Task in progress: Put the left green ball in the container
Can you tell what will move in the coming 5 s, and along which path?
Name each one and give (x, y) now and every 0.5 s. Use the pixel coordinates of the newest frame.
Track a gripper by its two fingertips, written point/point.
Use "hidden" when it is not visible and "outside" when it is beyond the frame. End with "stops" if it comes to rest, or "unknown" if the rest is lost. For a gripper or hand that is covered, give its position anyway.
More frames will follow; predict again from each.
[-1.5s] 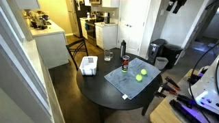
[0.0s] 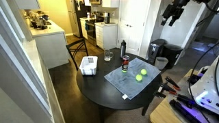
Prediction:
gripper: (170, 26)/(163, 26) (162, 42)/(154, 42) (160, 52)/(153, 53) (157, 55)/(150, 58) (155, 56)/(148, 59) (154, 57)/(146, 58) (149, 68)/(141, 69) (146, 74)/(138, 74) (146, 76)/(138, 77) (144, 76)/(136, 76) (142, 78)/(136, 77)

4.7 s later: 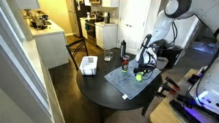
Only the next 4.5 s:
green tennis ball: (139, 78) (139, 77) (137, 75) (134, 68) (132, 62) (131, 55) (130, 52) (128, 54) (126, 58) (125, 67)
gripper: (143, 76)/(136, 76) (142, 78)/(136, 78) (140, 76)/(135, 76) (136, 69)/(131, 68) (134, 63)/(130, 62) (134, 56)/(129, 54) (133, 53)/(128, 51) (130, 55)/(126, 53) (128, 57)/(124, 55) (129, 57)/(123, 54)

